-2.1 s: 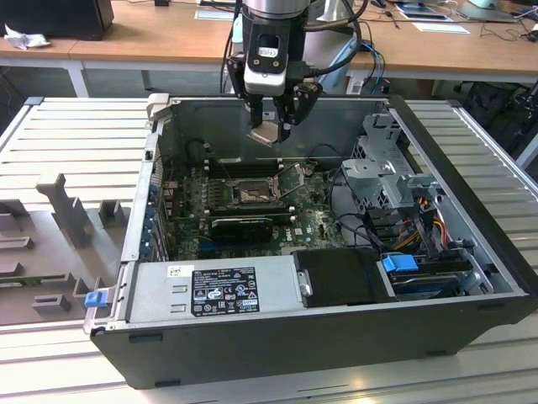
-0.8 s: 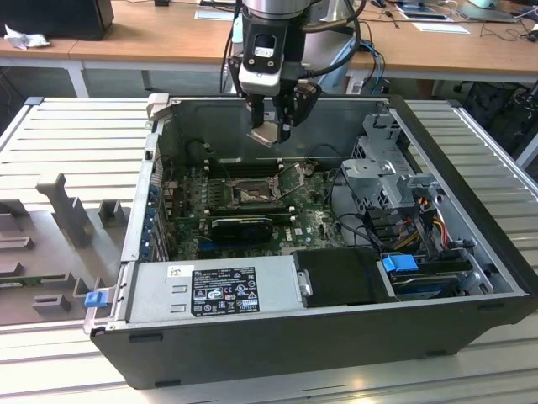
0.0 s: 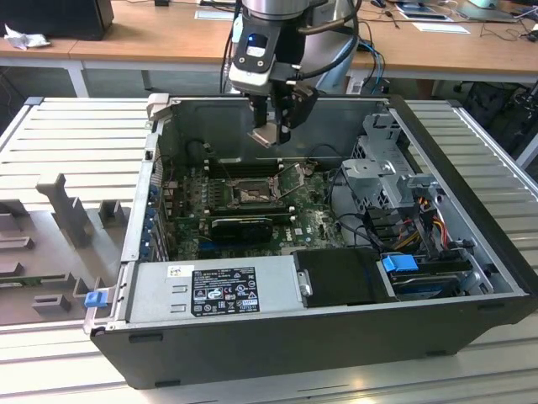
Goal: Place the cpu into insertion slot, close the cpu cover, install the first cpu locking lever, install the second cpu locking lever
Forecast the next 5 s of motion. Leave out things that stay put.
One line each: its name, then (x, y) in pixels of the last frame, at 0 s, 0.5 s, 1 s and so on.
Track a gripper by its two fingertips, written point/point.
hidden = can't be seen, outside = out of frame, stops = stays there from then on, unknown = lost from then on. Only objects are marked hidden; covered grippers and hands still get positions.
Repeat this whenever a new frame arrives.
square silver CPU: (266, 135) (266, 135) (266, 136) (266, 136) (266, 137) (266, 138) (266, 141) (266, 143) stops
gripper: (281, 142)/(261, 129) (280, 143)/(263, 129) (280, 144)/(264, 129) (280, 145)/(264, 130) (280, 146)/(265, 130) (279, 148)/(266, 131) (278, 150)/(268, 133) (277, 153)/(270, 135) stops

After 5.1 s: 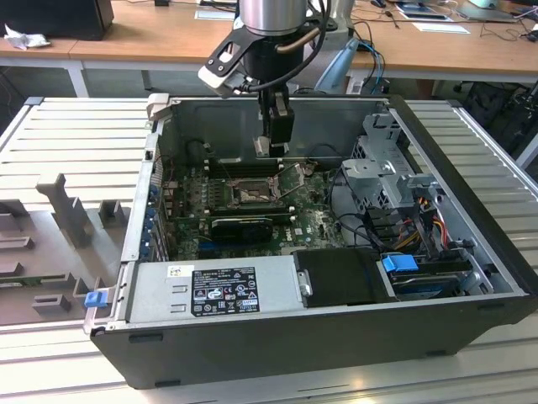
square silver CPU: (266, 146) (265, 151) (265, 156) (264, 162) (263, 166) (261, 169) (258, 172) (256, 175) (254, 178) (252, 181) (251, 183)
gripper: (275, 157)/(271, 139) (274, 159)/(271, 142) (274, 166)/(270, 149) (273, 171)/(270, 154) (272, 175)/(269, 157) (271, 179)/(267, 162) (264, 183)/(261, 165) (261, 185)/(258, 167) (260, 189)/(257, 172) (259, 191)/(256, 174) (257, 193)/(255, 176)

